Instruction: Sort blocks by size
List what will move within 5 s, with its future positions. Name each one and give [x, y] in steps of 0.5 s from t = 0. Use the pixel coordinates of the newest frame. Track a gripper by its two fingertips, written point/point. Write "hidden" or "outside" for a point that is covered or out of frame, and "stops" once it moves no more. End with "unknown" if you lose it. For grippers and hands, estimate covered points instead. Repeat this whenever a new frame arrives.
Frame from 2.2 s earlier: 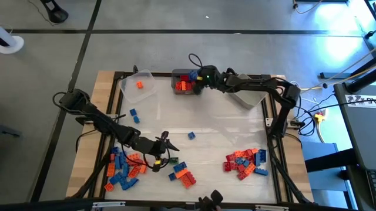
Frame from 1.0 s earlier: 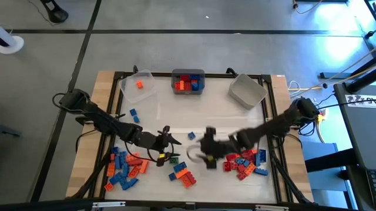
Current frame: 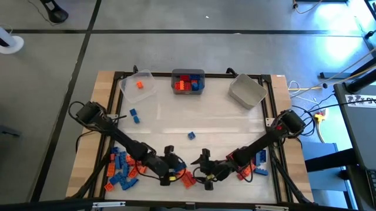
robot's left gripper: [180, 164]/[180, 174] [157, 166]/[159, 175] [142, 168]/[146, 176] [138, 165]/[143, 172] [143, 167]/[147, 174] [146, 171]/[149, 178] [147, 169]/[151, 177] [149, 168]/[151, 174] [160, 154]/[161, 159] [176, 121]/[178, 126] [181, 81]/[184, 85]
robot's right gripper: [191, 178]/[191, 165] [191, 178]/[191, 165] [191, 178]/[191, 165] [191, 178]/[191, 165] [191, 178]/[191, 165] [192, 177]/[192, 164] [192, 177]/[192, 164] [192, 176]/[192, 164] [191, 176]/[192, 163] [191, 175]/[192, 163] [192, 169]/[193, 157]

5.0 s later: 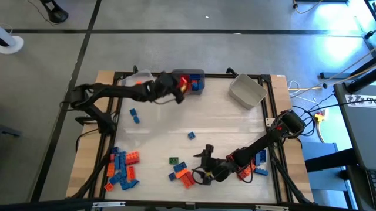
robot's left gripper: [181, 81]/[184, 85] [178, 72]/[182, 75] [177, 75]/[183, 81] [165, 111]/[168, 119] [148, 146]/[149, 155] [134, 156]/[134, 166] [132, 157]/[133, 167] [133, 158]/[135, 167] [134, 160]/[134, 165] [139, 161]/[139, 165] [163, 141]/[164, 145]

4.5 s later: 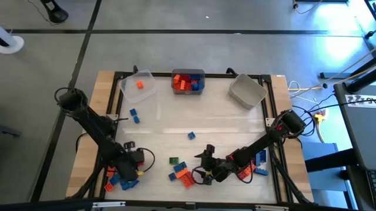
robot's left gripper: [139, 161]/[139, 165] [163, 141]/[164, 145] [178, 112]/[179, 115] [181, 88]/[183, 91] [181, 78]/[183, 81] [177, 84]/[180, 90] [160, 116]/[162, 123] [146, 141]/[146, 149] [135, 146]/[135, 155] [133, 149]/[133, 157] [135, 150]/[134, 157]

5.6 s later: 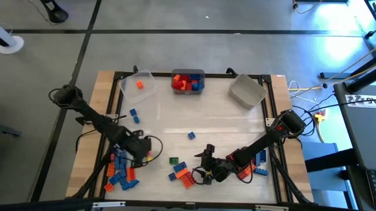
robot's left gripper: [146, 150]/[146, 155] [170, 125]/[171, 130] [180, 94]/[182, 98] [180, 77]/[183, 81] [180, 72]/[183, 76] [178, 75]/[183, 81] [164, 116]/[166, 124] [148, 150]/[150, 158] [134, 164]/[139, 170] [128, 170]/[134, 176] [130, 173]/[135, 180]

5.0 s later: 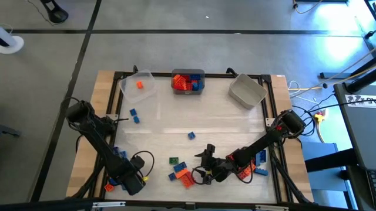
red-orange brick: hidden hidden [144, 170] [145, 167] [147, 164] hidden hidden [184, 99] [184, 78] [180, 78] [179, 78]
robot's left gripper: [130, 173]/[135, 180] [129, 173]/[135, 180] [138, 166]/[143, 174] [140, 162]/[147, 168] [144, 162]/[150, 167] [148, 162]/[150, 166] [164, 133]/[166, 138] [184, 93]/[186, 97] [183, 76]/[185, 80] [182, 73]/[186, 79] [181, 92]/[184, 99]

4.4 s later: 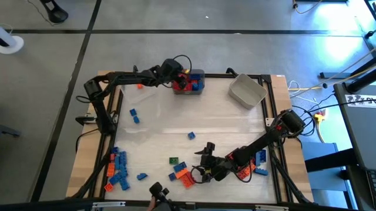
robot's left gripper: [181, 72]/[186, 77] [182, 86]/[185, 92] [168, 128]/[169, 137] [164, 144]/[165, 152] stops
robot's right gripper: [192, 166]/[195, 154] [193, 167]/[195, 155] [190, 177]/[190, 164] [187, 188]/[185, 175] [188, 179]/[190, 166] [198, 170]/[199, 159] [209, 178]/[208, 165] [208, 177]/[206, 166] [206, 170]/[206, 167] [199, 147]/[199, 143] [194, 113]/[195, 109]

